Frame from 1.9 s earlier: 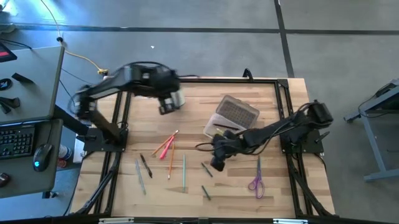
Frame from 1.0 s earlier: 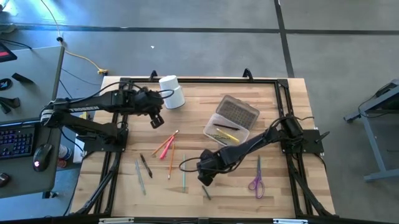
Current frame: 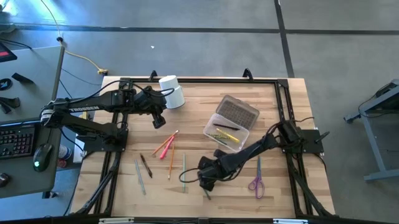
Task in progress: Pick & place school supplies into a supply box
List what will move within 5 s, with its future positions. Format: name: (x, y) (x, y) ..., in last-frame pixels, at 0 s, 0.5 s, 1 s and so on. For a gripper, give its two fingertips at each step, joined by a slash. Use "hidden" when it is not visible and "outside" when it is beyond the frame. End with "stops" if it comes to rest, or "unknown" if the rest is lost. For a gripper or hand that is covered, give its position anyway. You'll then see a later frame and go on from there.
robot's right gripper: (209, 169)/(210, 167) (226, 143)/(226, 142) (223, 131)/(223, 131) (220, 133)/(220, 132) (215, 135)/(216, 131) (211, 152)/(212, 148) (245, 174)/(247, 170) (216, 190)/(218, 186) (209, 191)/(211, 188) (201, 187)/(201, 184) (205, 196)/(203, 192)

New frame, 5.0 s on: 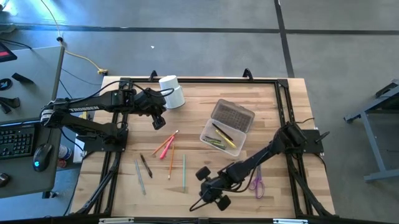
robot's right gripper: (205, 196)/(203, 192) (204, 197)/(202, 194) (207, 194)/(205, 191) (208, 193)/(206, 190) (211, 188)/(209, 185) (222, 184)/(222, 180) (238, 173)/(240, 171) (238, 175)/(240, 172) (237, 171)/(237, 171) (208, 149)/(208, 149) (215, 136)/(215, 135)

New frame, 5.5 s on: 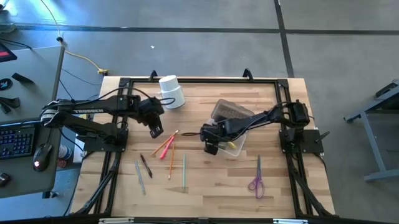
orange pencil with white eraser: (165, 142) (165, 142) (165, 142) (165, 142) (170, 144) (175, 145) (180, 145) stops
pink pen: (167, 147) (167, 147) (167, 147) (167, 147) (170, 149) (173, 152) stops
robot's left gripper: (160, 123)/(161, 125) (155, 130)/(156, 131) (164, 143)/(165, 144) (164, 142)/(164, 144) (170, 142)/(170, 144) (177, 140)/(178, 141) (182, 142)/(183, 144) (186, 139)/(186, 141) (188, 139)/(189, 142) (189, 133)/(191, 138) (191, 133)/(194, 138)

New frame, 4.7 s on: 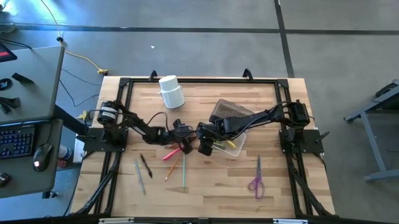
orange pencil with white eraser: (182, 142) (182, 142) (181, 140) (180, 138) hidden hidden (180, 141) (176, 140) hidden (213, 137) (213, 137)
robot's left gripper: (191, 132)/(193, 138) (191, 134)/(193, 137) (192, 136)/(192, 136) (190, 134)/(191, 135) (191, 132)/(193, 137) (194, 132)/(196, 136) (196, 136)/(197, 136) (197, 135)/(198, 136) (214, 138)/(214, 139) (234, 138)/(234, 141) (231, 134)/(231, 138)
robot's right gripper: (202, 139)/(204, 134) (202, 139)/(204, 135) (204, 148)/(206, 144) (213, 141)/(216, 136) (217, 153)/(219, 148) stops

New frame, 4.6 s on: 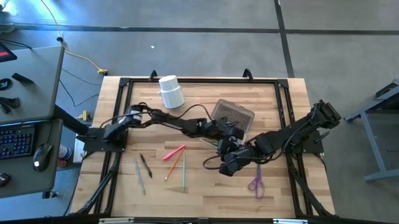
robot's left gripper: (236, 136)/(237, 140) (225, 134)/(225, 138) (176, 120)/(176, 120) (152, 128)/(153, 131) (156, 140)/(156, 141) (158, 139)/(159, 140) stops
robot's right gripper: (217, 152)/(218, 147) (217, 153)/(218, 147) (215, 149)/(217, 144) (207, 144)/(209, 139) (193, 140)/(194, 135) (193, 136)/(194, 132) (203, 138)/(204, 133) (204, 134)/(205, 130) (208, 134)/(210, 129) (213, 135)/(215, 131) (213, 135)/(215, 131)

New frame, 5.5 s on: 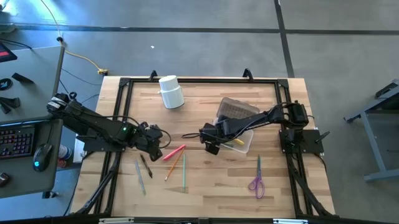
orange pencil: (175, 164) (175, 164) (175, 164) (175, 164) (175, 164) (179, 165) (190, 165) (195, 163) stops
teal pencil: (184, 173) (184, 173) (184, 173) (184, 173) (184, 173) (186, 172) (194, 171) (206, 169) (214, 168) (217, 167) (217, 167)
gray-blue pen: (140, 177) (140, 177) (140, 177) hidden hidden hidden (172, 169) (178, 167) stops
robot's left gripper: (160, 141)/(160, 143) (163, 150)/(163, 151) (141, 171)/(141, 175) (140, 171)/(137, 177) (139, 173)/(136, 179) (148, 173)/(148, 173) (170, 166)/(170, 167) (175, 164)/(175, 165) stops
robot's right gripper: (213, 136)/(215, 132) (211, 141)/(213, 137) (197, 144)/(198, 139) (197, 144)/(199, 139) (197, 144)/(199, 139) (197, 145)/(198, 140) (197, 145)/(198, 140) (197, 148)/(198, 143) (188, 157)/(189, 152) (189, 167)/(188, 162) (189, 167)/(189, 163)

